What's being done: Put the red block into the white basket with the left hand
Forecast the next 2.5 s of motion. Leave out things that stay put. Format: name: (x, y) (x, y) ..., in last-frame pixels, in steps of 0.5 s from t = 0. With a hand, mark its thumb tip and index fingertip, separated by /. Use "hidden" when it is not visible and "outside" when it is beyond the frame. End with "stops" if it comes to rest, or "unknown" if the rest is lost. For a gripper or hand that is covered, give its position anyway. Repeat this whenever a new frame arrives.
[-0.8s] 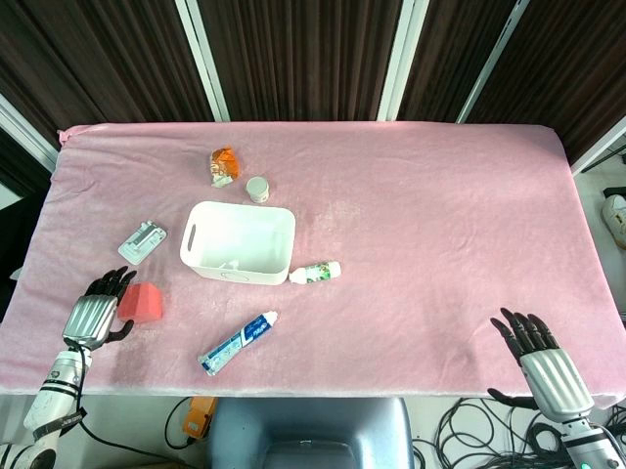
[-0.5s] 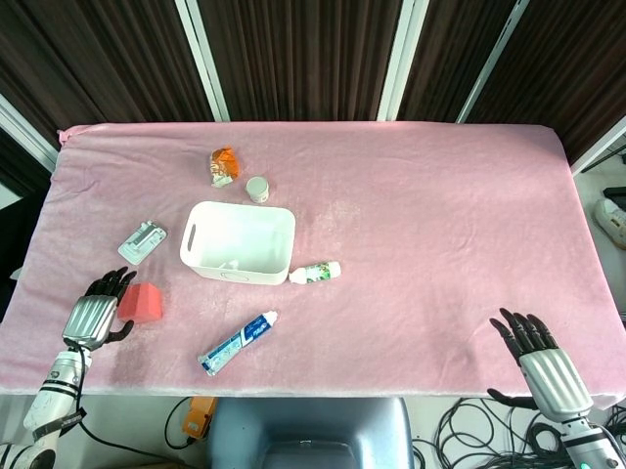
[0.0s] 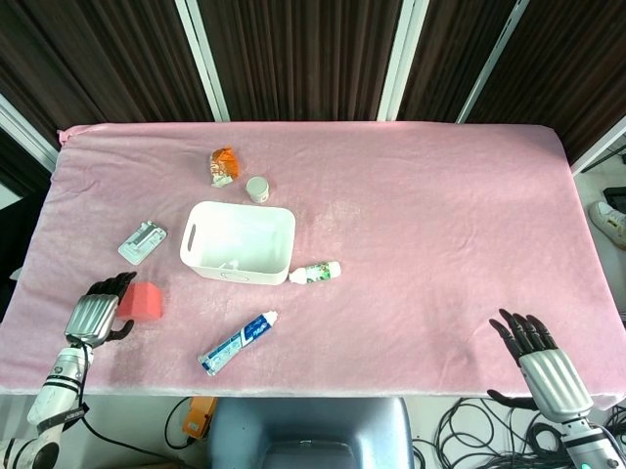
red block: (140, 302) (148, 276) (184, 246) (244, 232) (260, 249) (262, 255)
left hand: (131, 320)/(136, 273) (141, 295)/(145, 250) (177, 266)/(183, 221) (231, 246)/(237, 196) (209, 260)/(215, 206) (142, 298)/(141, 244)

